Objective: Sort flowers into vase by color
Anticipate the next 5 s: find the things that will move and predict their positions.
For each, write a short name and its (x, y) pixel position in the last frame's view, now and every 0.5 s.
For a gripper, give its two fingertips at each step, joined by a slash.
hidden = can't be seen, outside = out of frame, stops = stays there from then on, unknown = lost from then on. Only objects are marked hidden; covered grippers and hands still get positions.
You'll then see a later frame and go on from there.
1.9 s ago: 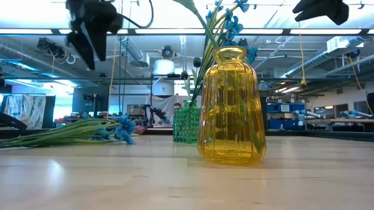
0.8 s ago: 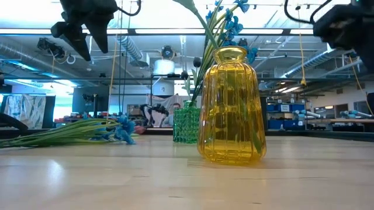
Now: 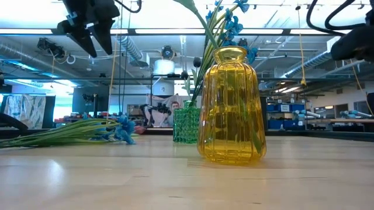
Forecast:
blue flower bunch: hidden hidden hidden hidden hidden hidden hidden hidden (371, 86) (364, 50) (330, 21)
dark tulip: hidden hidden hidden hidden hidden hidden (366, 137) (358, 136) (353, 135) stops
robot's left gripper: (96, 57)/(111, 55) (98, 56)/(112, 54) (98, 56)/(111, 54) (98, 56)/(111, 54) (98, 57)/(111, 54) (98, 57)/(111, 54) (98, 56)/(112, 54) (103, 55)/(117, 52) stops
robot's right gripper: outside outside outside outside outside outside outside outside outside outside (341, 22)/(342, 23)

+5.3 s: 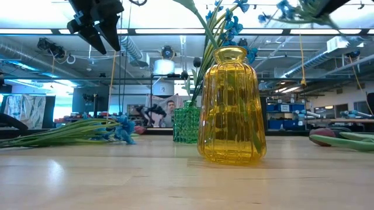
blue flower bunch: (304, 13) (292, 5) hidden hidden (212, 2) (199, 2) (193, 7) (188, 15) (188, 15) (187, 16) (187, 13)
robot's left gripper: (106, 54)/(119, 51) (115, 50)/(128, 45) (131, 42)/(142, 33) (145, 31)/(148, 16) (143, 33)/(144, 18) (139, 37)/(141, 23) (137, 39)/(139, 26) (132, 42)/(134, 31) (133, 42)/(135, 31) (159, 33)/(167, 16) (175, 33)/(181, 7)
robot's right gripper: (318, 19)/(319, 20) (293, 5)/(294, 6) outside outside outside outside (189, 7)/(190, 8) (185, 22)/(185, 22) (186, 26)/(186, 27) (184, 21)/(184, 22) (186, 15)/(187, 16)

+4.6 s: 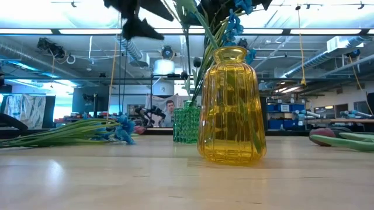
blue flower bunch: (187, 16) (187, 12) (187, 8) (187, 5) (187, 5) (187, 5) (187, 5) (187, 8) (186, 12) (182, 16) (174, 25)
robot's left gripper: (164, 38)/(172, 20) (175, 38)/(180, 12) (174, 37)/(178, 10) (189, 32)/(189, 1) (188, 33)/(188, 11) (186, 30)/(187, 16) (187, 24)/(187, 16) (187, 19)/(187, 18) (185, 30)/(186, 29) (183, 34)/(183, 33) (177, 41)/(177, 41)
robot's right gripper: (185, 20)/(185, 21) (186, 14)/(186, 14) (184, 5)/(184, 6) (182, 0)/(182, 1) (183, 5)/(183, 5) (183, 6)/(183, 6) (184, 6)/(184, 7) (183, 5)/(184, 9) (194, 6)/(196, 18) (225, 3)/(229, 15) outside/(245, 9)

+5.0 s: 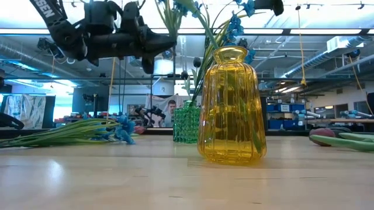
blue flower bunch: (174, 25) (178, 31) (183, 39) (189, 41) (192, 44) (195, 47) (196, 53) (196, 60) (197, 64) stops
blue flower bunch: (216, 56) (216, 56) (217, 56) (220, 58) (220, 57) (219, 57) (217, 59) (215, 61) (213, 63) stops
robot's left gripper: (177, 41)/(177, 41) (182, 45)/(182, 44) (187, 55)/(186, 55) (193, 50)/(193, 50) (195, 50)/(194, 49) (197, 60)/(197, 60) (197, 68)/(197, 66) (197, 70)/(197, 65) (195, 78)/(191, 62) (183, 82)/(177, 61) (170, 109)/(174, 90)
robot's right gripper: outside/(245, 9) (238, 3)/(244, 13) (236, 9)/(242, 19) (236, 10)/(243, 20) (237, 12)/(243, 22) (237, 11)/(243, 22) (238, 13)/(244, 23) (239, 14)/(245, 24) (239, 14)/(245, 23) (244, 6)/(250, 16) (246, 7)/(252, 17)

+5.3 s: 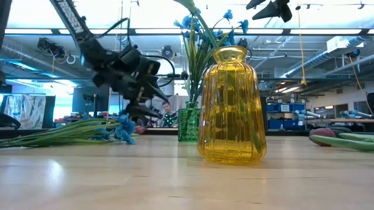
blue flower bunch: (71, 132) (71, 132) (71, 132) (71, 132) (71, 132) (71, 132) (71, 132) (72, 132) (76, 129) (93, 111) (114, 63)
robot's left gripper: (161, 117)/(168, 101) (133, 102)/(141, 96) (112, 89)/(118, 85) (98, 68)/(106, 59) (66, 77)/(76, 66) (42, 99)/(54, 90) (34, 126)/(51, 123) (28, 147)/(42, 149) (34, 147)/(35, 147) (71, 125)/(73, 124) (104, 83)/(105, 83)
robot's right gripper: (247, 8)/(252, 18) (247, 8)/(252, 18) (253, 19)/(260, 29) (265, 27)/(272, 37) (264, 26)/(272, 37) (262, 25)/(270, 36) (262, 23)/(269, 35) (263, 18)/(269, 31) (264, 13)/(270, 25) stops

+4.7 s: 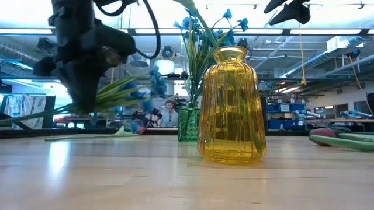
blue flower bunch: (102, 101) (122, 38) (142, 5) (162, 12) (173, 14) (177, 22) (179, 31) (180, 42) (182, 51) (184, 57) (179, 57)
robot's left gripper: (87, 113)/(88, 113) (115, 59)/(116, 58) (144, 23)/(145, 22) (165, 21)/(166, 20) (182, 20)/(183, 19) (177, 32)/(178, 31) (186, 41)/(186, 40) (186, 48)/(186, 47) (189, 61)/(190, 60) (192, 60)/(193, 58) (190, 66)/(194, 59)

